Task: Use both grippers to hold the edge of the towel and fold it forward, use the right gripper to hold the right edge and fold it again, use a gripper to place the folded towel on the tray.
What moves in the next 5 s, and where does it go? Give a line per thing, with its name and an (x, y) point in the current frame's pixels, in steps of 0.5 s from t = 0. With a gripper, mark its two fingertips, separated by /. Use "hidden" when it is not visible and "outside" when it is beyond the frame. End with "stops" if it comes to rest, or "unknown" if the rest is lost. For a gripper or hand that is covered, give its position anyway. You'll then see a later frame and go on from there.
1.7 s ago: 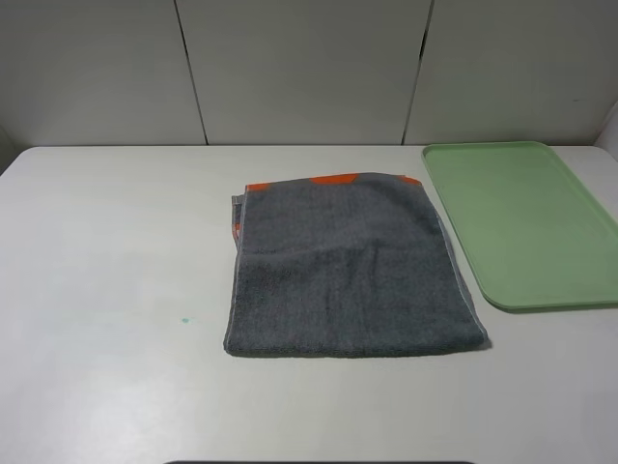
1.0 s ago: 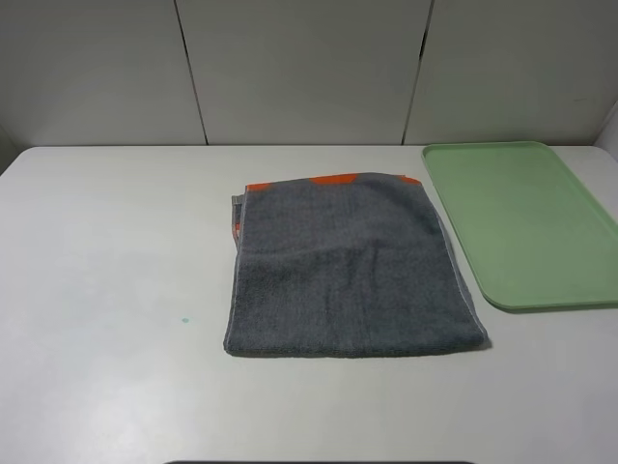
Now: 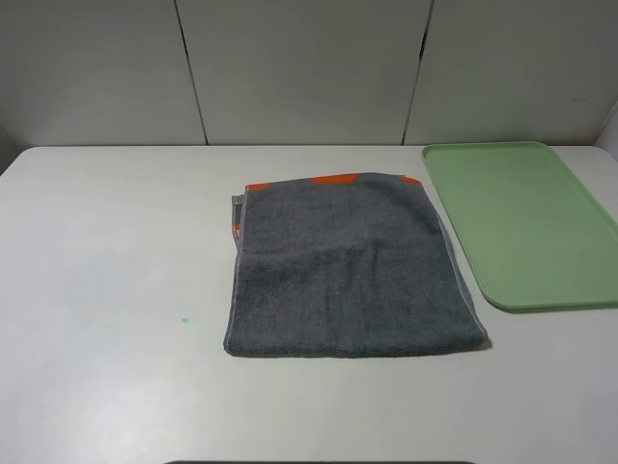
left gripper: outside outside (92, 293)/(48, 196) (134, 367)/(131, 252) (164, 388)/(175, 286) (187, 383)/(201, 291) (199, 379)/(212, 293) (205, 372)/(217, 288) (224, 382)/(240, 301) (236, 379)/(250, 304) (241, 369)/(251, 314)
right gripper: outside outside (499, 258)/(557, 191) (450, 313)/(471, 230) (436, 355)/(445, 269) (438, 370)/(436, 287) (435, 371)/(428, 296) (437, 380)/(425, 306) (434, 377)/(423, 305) stops

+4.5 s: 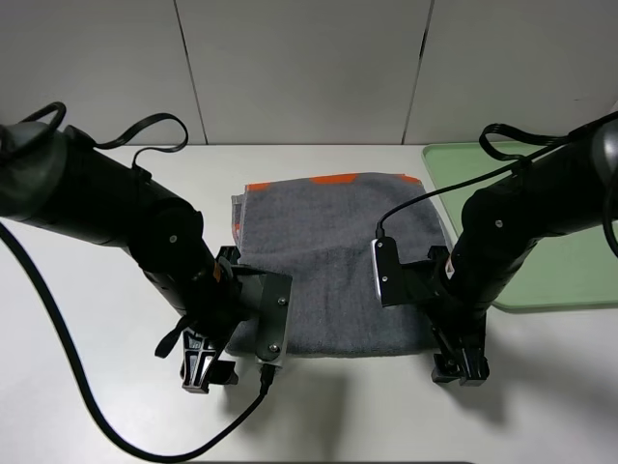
grey towel with orange pattern: (350, 266) (349, 266) (347, 267) (343, 271) (340, 273) (336, 276) (334, 281) (331, 293) (331, 303) stops
left gripper: (237, 379)/(250, 304) (241, 368)/(251, 315) (246, 351)/(250, 333) (243, 343)/(245, 335) (232, 344)/(234, 335) (222, 344)/(224, 335) (205, 342)/(207, 333) (183, 347)/(185, 337) (174, 360)/(177, 348) (201, 333)/(203, 323) (200, 300)/(200, 291)
right gripper: (434, 377)/(423, 304) (432, 375)/(423, 307) (428, 359)/(422, 318) (424, 339)/(423, 329) (428, 336)/(427, 327) (432, 334)/(432, 324) (441, 336)/(443, 326) (454, 342)/(456, 332) (463, 344)/(466, 333) (463, 305)/(465, 294) (440, 268)/(441, 259)

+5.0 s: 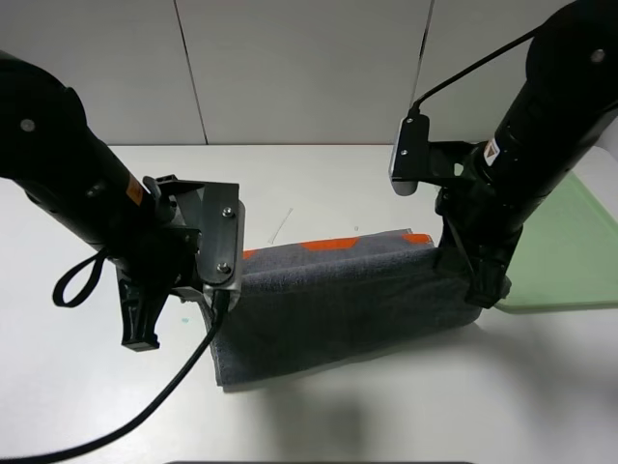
grey towel with orange pattern: (333, 304) (322, 289) (318, 282) (326, 282) stops
left gripper: (200, 297)/(200, 288) (189, 263)/(188, 255) (190, 251)/(189, 243) (194, 258)/(188, 232) (204, 262)/(178, 195) (197, 254)/(168, 183) (160, 238)/(117, 163) (77, 217)/(4, 141) outside outside outside
right gripper: (437, 265)/(438, 256) (409, 245)/(410, 237) (393, 234)/(394, 226) (399, 235)/(398, 220) (403, 250)/(415, 200) (401, 251)/(426, 203) (399, 264)/(437, 215) (388, 280)/(441, 231) (381, 281)/(438, 235) stops

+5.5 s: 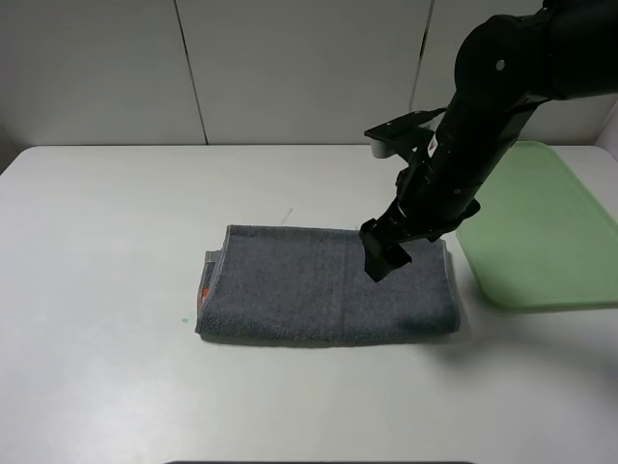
grey towel with orange pattern: (328, 285) (328, 285) (328, 285) (328, 285) (328, 285) (328, 285) (330, 285) (332, 285) (335, 284) (347, 264) (362, 244)
right gripper: (375, 280)/(435, 237) (373, 280)/(435, 248) (371, 279)/(436, 258) (370, 278)/(437, 269) (381, 280)/(448, 271) (392, 281)/(460, 273) (400, 284)/(452, 277) (407, 288)/(431, 284) (411, 285)/(419, 282) (418, 239)/(425, 235) (418, 202)/(425, 198)

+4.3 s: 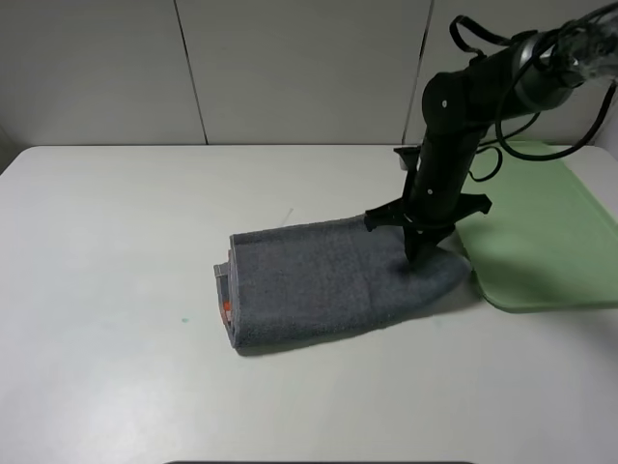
grey towel with orange pattern: (338, 277) (363, 242) (361, 247) (355, 253) (342, 260) (330, 263) (320, 264) stops
right gripper: (412, 263)/(420, 260) (426, 199)/(433, 195) (405, 208)/(411, 204) (381, 219)/(387, 215) (348, 234)/(354, 230) (316, 242)/(323, 239) (280, 242)/(323, 231) (268, 246)/(335, 225) (310, 229)/(372, 205) (335, 253)/(388, 223) (342, 262)/(390, 230)

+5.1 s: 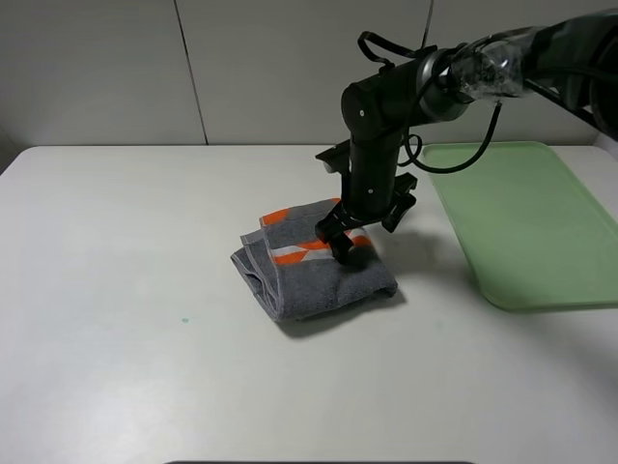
grey towel with orange pattern: (317, 261) (325, 255) (335, 245) (355, 234) (396, 219) (443, 210) (478, 206) (513, 202) (519, 206) stops
right gripper: (343, 263)/(390, 231) (354, 254)/(364, 248) (364, 237)/(372, 231) (384, 222)/(390, 218) (425, 212)/(432, 208) (475, 207)/(481, 203) (510, 205)/(518, 201) (546, 202)/(554, 199) (527, 200)/(594, 190) (535, 176)/(609, 173) (559, 139)/(616, 135)

